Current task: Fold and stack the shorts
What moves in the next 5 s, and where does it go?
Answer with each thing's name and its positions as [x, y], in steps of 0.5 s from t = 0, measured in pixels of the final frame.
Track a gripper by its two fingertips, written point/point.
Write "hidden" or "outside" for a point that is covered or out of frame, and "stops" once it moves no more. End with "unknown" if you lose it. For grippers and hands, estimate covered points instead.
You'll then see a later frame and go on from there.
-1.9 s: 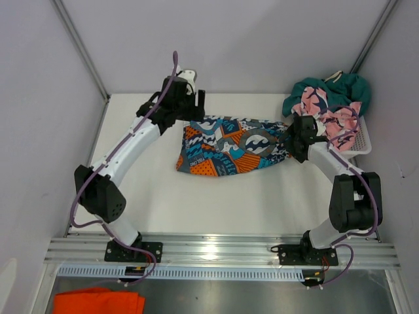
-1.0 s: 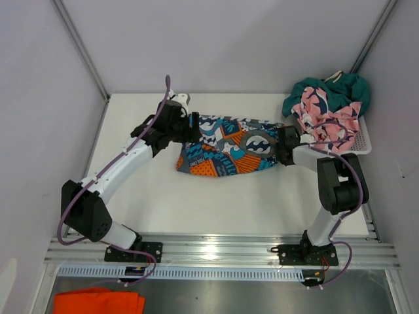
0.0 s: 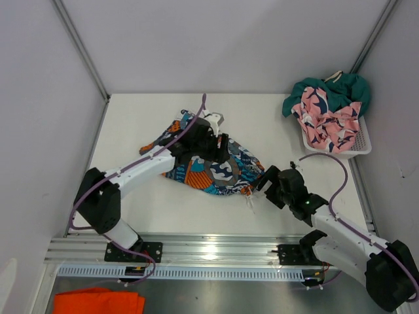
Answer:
robot's left gripper: [214, 152]/[229, 157] [223, 164]/[236, 167] [228, 172]/[235, 174] [233, 172]/[240, 173] [234, 172]/[240, 174] [229, 172]/[240, 176] [228, 169]/[241, 181] [242, 179]/[251, 193] [250, 179]/[254, 187] [245, 182]/[251, 194] [249, 184]/[249, 184]
robot's right gripper: [251, 183]/[266, 195] [252, 175]/[265, 186] [244, 173]/[254, 183] [243, 171]/[251, 182] [244, 179]/[249, 186] [250, 179]/[250, 179] [256, 174]/[256, 174] [255, 173]/[255, 173] [254, 175]/[254, 175] [254, 175]/[255, 175] [254, 174]/[259, 177]

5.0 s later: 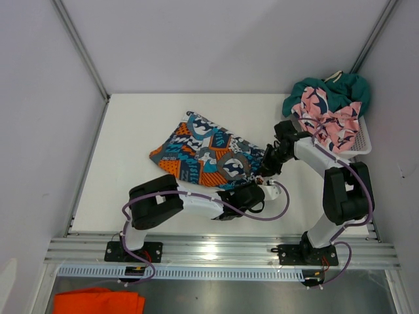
blue and orange patterned shorts: [205, 153] [200, 145] [200, 145] [202, 146] [202, 147] [205, 148] [209, 156] [213, 164] [216, 172] stops
robot's left gripper: [248, 184]/[248, 184] [237, 171]/[237, 171] [240, 175]/[240, 175] [241, 176]/[241, 176] [243, 176]/[243, 176] [237, 172]/[247, 180] [227, 159]/[228, 160] [223, 172]/[223, 172] [236, 180]/[236, 180] [229, 180]/[231, 180] [186, 169]/[197, 166]
robot's right gripper: [255, 175]/[257, 176] [253, 168]/[266, 178] [253, 167]/[264, 183] [254, 161]/[260, 179] [253, 163]/[255, 173] [258, 166]/[258, 166] [266, 183]/[266, 183] [267, 169]/[267, 169] [255, 150]/[255, 150] stops

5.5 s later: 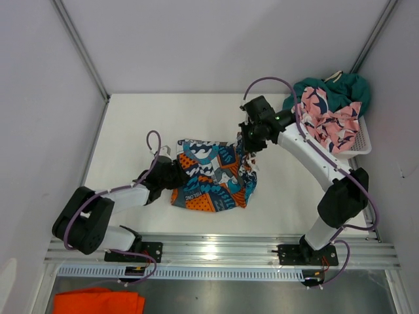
blue and orange patterned shorts: [214, 175] [214, 177] [212, 181] [210, 183] [209, 184] [206, 184] [206, 184] [206, 183] [206, 183] [208, 183] [202, 178]
robot's left gripper: [181, 180]/[189, 177] [183, 180]/[190, 177] [186, 186]/[192, 184] [181, 190]/[186, 188] [181, 189]/[186, 188] [176, 192]/[183, 191] [173, 191]/[183, 188] [182, 183]/[194, 180] [188, 185]/[200, 181] [194, 184]/[199, 183] [189, 173]/[190, 173]
robot's right gripper: [244, 153]/[244, 153] [220, 165]/[220, 165] [207, 169]/[207, 169] [205, 171]/[205, 171] [201, 179]/[201, 179] [188, 181]/[198, 182] [186, 169]/[199, 173] [214, 167]/[227, 170] [221, 183]/[234, 184] [223, 188]/[236, 189] [223, 188]/[236, 189]

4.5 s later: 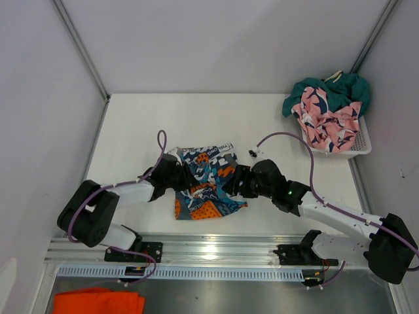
blue and orange patterned shorts: [208, 183] [202, 178] [200, 178] [200, 178] [200, 178] [199, 178] [199, 178] [198, 176] [198, 175] [195, 177] [192, 177]
robot's left gripper: [193, 184]/[198, 183] [189, 173]/[190, 172] [188, 175]/[189, 175] [188, 177]/[189, 176] [188, 177]/[189, 176] [188, 176]/[189, 176] [188, 174]/[189, 174] [189, 161]/[190, 161] [188, 161]/[189, 161] [177, 175]/[178, 175] [171, 169]/[172, 169]
robot's right gripper: [223, 188]/[236, 189] [223, 188]/[236, 189] [208, 201]/[213, 200] [188, 200]/[188, 200] [190, 196]/[190, 196] [191, 198]/[191, 198] stops

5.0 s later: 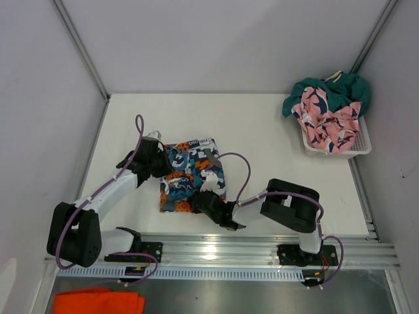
blue and orange patterned shorts: [192, 177] [189, 177] [187, 177] [188, 177] [187, 177] [195, 180] [196, 181] [198, 180] [196, 180] [186, 182] [161, 183]
robot's left gripper: [172, 170]/[173, 170] [168, 180]/[169, 180] [166, 183]/[167, 182] [166, 182]/[167, 181] [166, 180]/[167, 180] [178, 163]/[183, 163] [163, 147]/[184, 142] [157, 194]/[176, 187] [169, 189]/[186, 182] [169, 174]/[169, 174] [146, 174]/[146, 174]
robot's right gripper: [189, 199]/[189, 199] [189, 199]/[189, 199] [192, 201]/[192, 201] [202, 180]/[204, 180] [204, 194]/[205, 194] [171, 224]/[176, 222] [198, 164]/[213, 163] [217, 164]/[235, 160] [223, 167]/[230, 165] [208, 191]/[208, 191] [189, 193]/[189, 193]

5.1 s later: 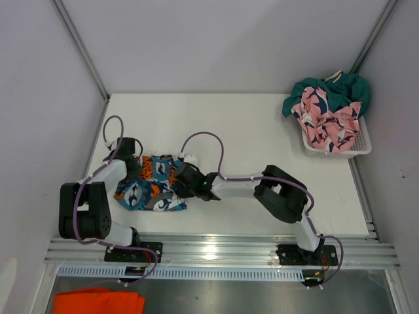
blue and orange patterned shorts: [155, 183] [119, 192] [111, 193] stops
pink shark-print shorts: [327, 122] [327, 122] [327, 122] [327, 122] [328, 121] [330, 120] [324, 111] [311, 108] [264, 170] [247, 170] [244, 168]
robot's left gripper: [133, 177]/[134, 176] [98, 187]/[115, 172] [105, 175]/[122, 159] [142, 156]/[161, 147] [173, 160]/[193, 159] [189, 161]/[209, 164] [190, 161]/[211, 166] [186, 157]/[207, 160] [154, 159]/[175, 153] [161, 161]/[182, 158] [196, 167]/[216, 174]
robot's right gripper: [179, 192]/[179, 192] [141, 201]/[147, 199] [141, 203]/[148, 201] [197, 143]/[215, 144] [297, 110]/[316, 121] [314, 124]/[314, 124] [330, 86]/[330, 86] [369, 67]/[369, 67] [279, 91]/[279, 91] [231, 85]/[246, 92] [251, 183]/[263, 183]

